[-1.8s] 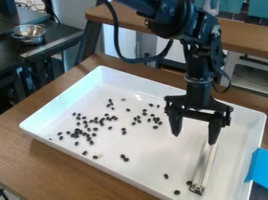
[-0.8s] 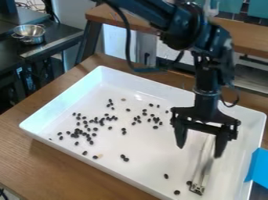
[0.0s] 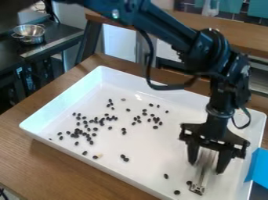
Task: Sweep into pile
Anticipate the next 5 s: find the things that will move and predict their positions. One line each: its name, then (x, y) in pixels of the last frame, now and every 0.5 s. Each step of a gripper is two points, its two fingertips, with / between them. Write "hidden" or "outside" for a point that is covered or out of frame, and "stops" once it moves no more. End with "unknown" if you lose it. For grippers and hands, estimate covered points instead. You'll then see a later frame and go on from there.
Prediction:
silver aluminium bar: (205, 164) (201, 164) (181, 162) (158, 154) (137, 143) (96, 130) (74, 129) (97, 130) (162, 136) (188, 154) (203, 174)
black beans: (108, 128) (108, 128) (107, 128) (106, 128) (105, 127) (96, 124) (86, 123) (82, 123) stops
black robot gripper: (192, 164)/(219, 173) (192, 166)/(210, 172) (173, 161)/(189, 169) (152, 151)/(167, 160) (132, 137)/(145, 148) (92, 127)/(104, 135) (71, 127)/(83, 134) (93, 127)/(106, 134) (154, 137)/(172, 141) (178, 155)/(197, 159) (193, 176)/(212, 179)

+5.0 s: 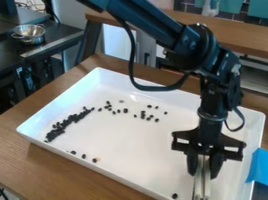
silver aluminium bar: (203, 174) (199, 182) (178, 173) (157, 164) (133, 155) (106, 145) (80, 134) (74, 128) (131, 103) (176, 119) (171, 126)
black robot gripper: (193, 176)/(212, 179) (188, 184)/(207, 187) (169, 174)/(186, 179) (150, 164)/(166, 170) (127, 154)/(142, 161) (101, 143)/(115, 151) (75, 133)/(88, 140) (70, 124)/(84, 131) (126, 102)/(140, 106) (169, 121)/(185, 124) (164, 127)/(179, 130)

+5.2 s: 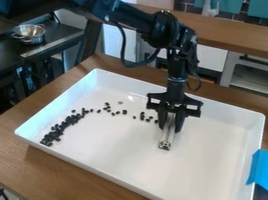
silver aluminium bar: (169, 129) (141, 122) (117, 117) (92, 114) (77, 117) (111, 109) (131, 129) (122, 137) (95, 135) (91, 128) (118, 125)
black beans: (78, 124) (75, 124) (71, 124) (66, 123) (63, 122) stops
black robot gripper: (162, 129)/(177, 132) (134, 121)/(149, 125) (110, 115)/(125, 119) (86, 112)/(101, 115) (71, 114)/(86, 118) (104, 108)/(119, 111) (124, 129)/(140, 131) (115, 136)/(131, 139) (89, 132)/(104, 136) (84, 125)/(100, 128) (111, 124)/(127, 127)

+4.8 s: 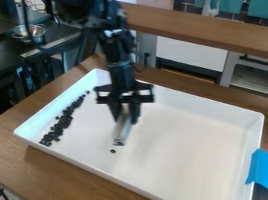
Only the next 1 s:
silver aluminium bar: (124, 123) (108, 129) (92, 134)
black robot gripper: (117, 122)/(134, 124) (102, 127)/(117, 130) (86, 132)/(101, 137)

